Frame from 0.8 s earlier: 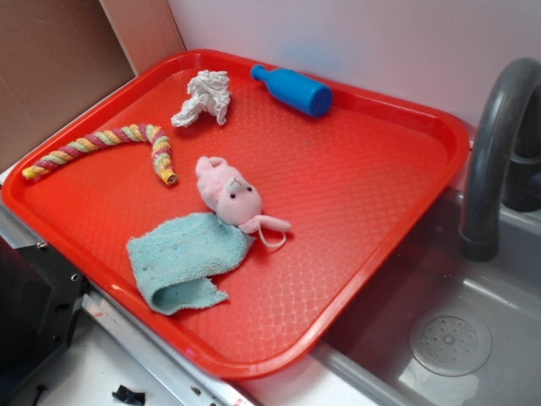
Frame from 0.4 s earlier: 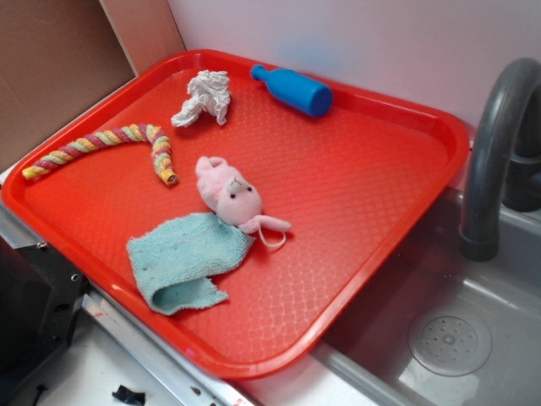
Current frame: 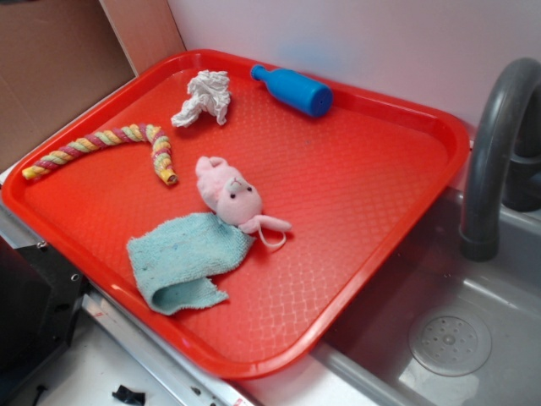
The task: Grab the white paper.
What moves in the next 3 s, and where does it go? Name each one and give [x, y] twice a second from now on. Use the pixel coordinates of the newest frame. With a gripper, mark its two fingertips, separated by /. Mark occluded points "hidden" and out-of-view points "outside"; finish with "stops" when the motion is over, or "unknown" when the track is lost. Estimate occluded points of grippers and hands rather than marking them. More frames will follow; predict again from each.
crumpled white paper: [205, 98] [205, 98] [205, 98] [204, 99] [204, 101] [200, 98] [187, 83]
robot's right gripper: outside [55, 19]/outside [135, 58]/[193, 32] [179, 99]/[233, 81] [194, 117]/[240, 105] [209, 113]/[230, 108] [191, 63]/[208, 62]

